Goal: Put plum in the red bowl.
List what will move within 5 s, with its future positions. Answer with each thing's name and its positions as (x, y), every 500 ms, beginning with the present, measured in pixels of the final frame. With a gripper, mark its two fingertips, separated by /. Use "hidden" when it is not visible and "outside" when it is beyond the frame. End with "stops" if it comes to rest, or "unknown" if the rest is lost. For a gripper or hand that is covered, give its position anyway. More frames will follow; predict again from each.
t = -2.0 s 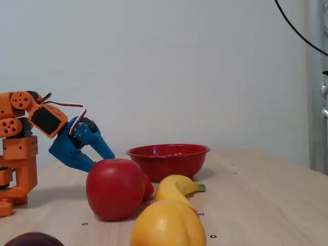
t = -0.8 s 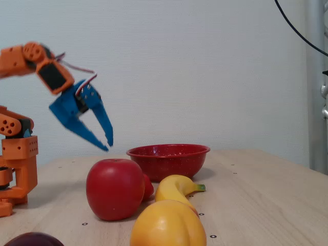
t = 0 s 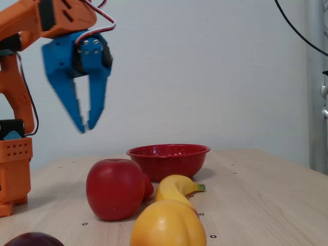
blue robot gripper: (84, 133)/(90, 129) (25, 183)/(34, 180) (7, 215)/(57, 203) (0, 239)/(82, 212) (0, 245)/(113, 211) (0, 245)/(132, 221) (0, 245)/(136, 230) (0, 245)/(137, 230) (0, 245)/(123, 240) (0, 245)/(99, 245) (0, 245)/(87, 245)

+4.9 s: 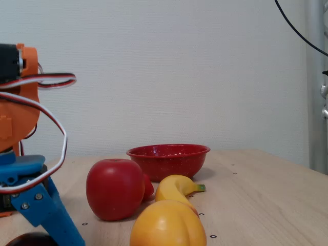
dark purple plum: (34, 244) (32, 242) (104, 111) (146, 84) (160, 90) (164, 120) (172, 151) (176, 158) (181, 159) stops
blue robot gripper: (0, 245)/(87, 245) (0, 245)/(86, 245) (75, 139)/(152, 118) (131, 108)/(179, 84) (152, 109)/(182, 87) (154, 131)/(178, 108) (156, 151)/(183, 124) (159, 138)/(172, 124) (153, 125)/(156, 120) (133, 128)/(137, 123) (124, 158)/(127, 152)

